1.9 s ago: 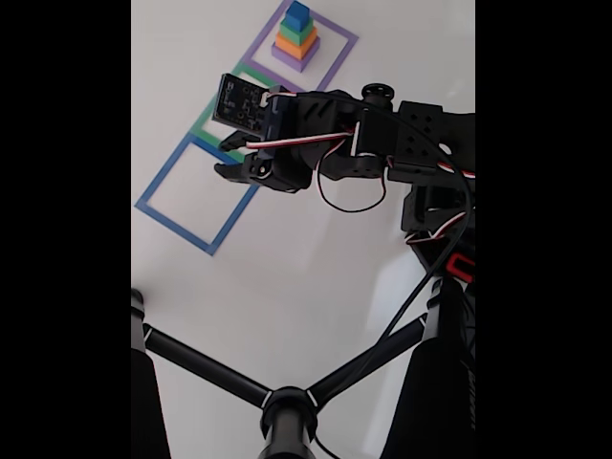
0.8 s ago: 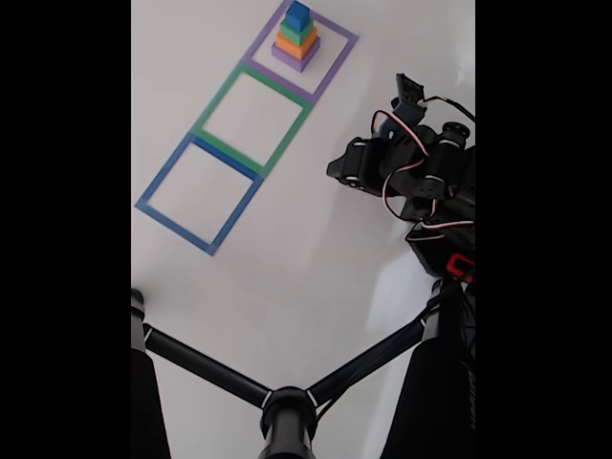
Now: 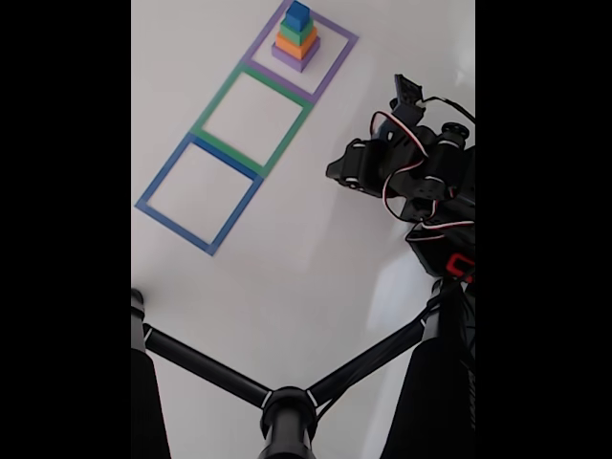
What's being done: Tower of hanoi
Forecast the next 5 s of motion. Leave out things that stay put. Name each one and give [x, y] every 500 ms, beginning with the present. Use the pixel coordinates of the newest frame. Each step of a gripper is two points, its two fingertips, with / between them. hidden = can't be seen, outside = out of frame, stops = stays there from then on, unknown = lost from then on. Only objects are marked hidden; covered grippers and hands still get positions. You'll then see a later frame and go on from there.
black robot gripper: [327, 172]/[333, 169] [324, 179]/[330, 176] [312, 164]/[318, 163] [280, 117]/[288, 115] [278, 67]/[292, 58] [291, 54]/[325, 30] [301, 43]/[351, 7] [293, 41]/[348, 1] [288, 35]/[344, 0] [282, 37]/[336, 0] [270, 39]/[323, 0]

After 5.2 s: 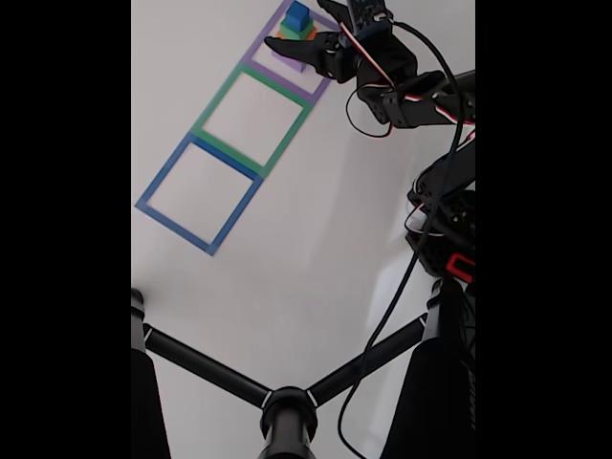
small blue cube: [297, 16] [297, 16] [296, 17] [296, 17] [296, 14] [295, 11] [289, 2] [277, 35] [265, 69] [258, 99] [260, 101]
black robot gripper: [265, 40]/[318, 0] [257, 39]/[307, 0] [255, 40]/[301, 5] [271, 25]/[300, 6] [282, 19]/[302, 7] [281, 15]/[302, 3] [274, 10]/[295, 0] [264, 45]/[283, 30] [253, 80]/[272, 60] [247, 110]/[264, 88] [248, 109]/[264, 90]

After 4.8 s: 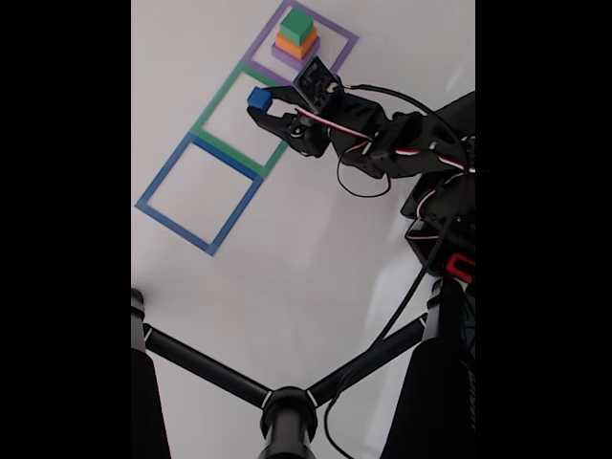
black robot gripper: [248, 108]/[264, 89] [249, 110]/[265, 92] [245, 116]/[265, 93] [242, 122]/[265, 95] [235, 122]/[261, 89] [241, 103]/[261, 77] [285, 68]/[294, 58] [312, 44]/[331, 29] [296, 43]/[333, 18] [284, 41]/[334, 9] [279, 36]/[333, 4]

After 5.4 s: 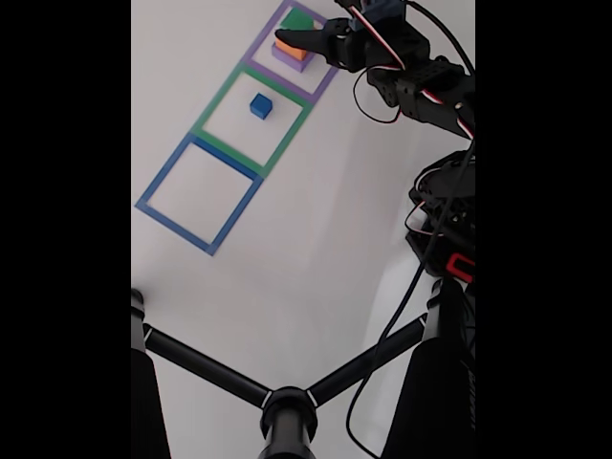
green cube: [296, 27] [296, 27] [296, 27] [295, 26] [294, 26] [293, 26] [283, 27] [271, 9] [273, 36] [261, 80] [228, 136]
black robot gripper: [275, 32]/[333, 0] [266, 47]/[319, 8] [265, 54]/[315, 15] [270, 47]/[312, 17] [274, 41]/[308, 18] [278, 35]/[306, 19] [269, 38]/[296, 20] [257, 24]/[285, 4] [264, 56]/[288, 28] [256, 102]/[276, 68] [226, 155]/[241, 119]

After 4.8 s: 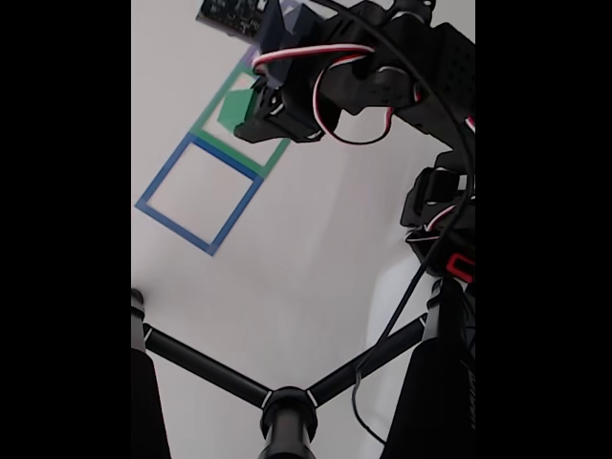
green cube: [237, 111] [215, 173] [211, 177] [206, 180] [207, 183] [211, 185] stops
black robot gripper: [235, 132]/[252, 97] [212, 190]/[224, 153] [208, 193]/[218, 159] [203, 196]/[212, 165] [202, 199]/[210, 168] [202, 205]/[210, 169] [206, 192]/[214, 157] [216, 145]/[222, 126] [292, 107]/[300, 90] [276, 108]/[297, 79] [260, 109]/[293, 68]

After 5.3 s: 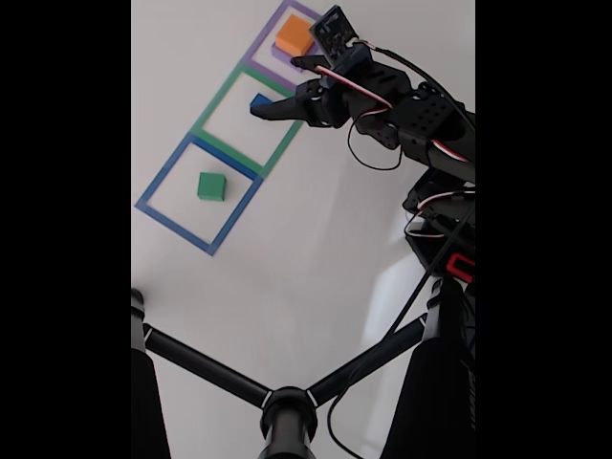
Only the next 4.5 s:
small blue cube: [261, 106] [261, 106] [261, 106] [261, 106] [261, 106] [261, 106] [260, 107] [251, 100] [273, 113] [296, 125]
black robot gripper: [251, 110]/[291, 61] [247, 122]/[284, 74] [243, 132]/[276, 84] [241, 132]/[272, 87] [239, 131]/[269, 90] [244, 122]/[265, 95] [250, 114]/[264, 97] [240, 108]/[255, 89] [264, 125]/[280, 99] [289, 141]/[304, 110]

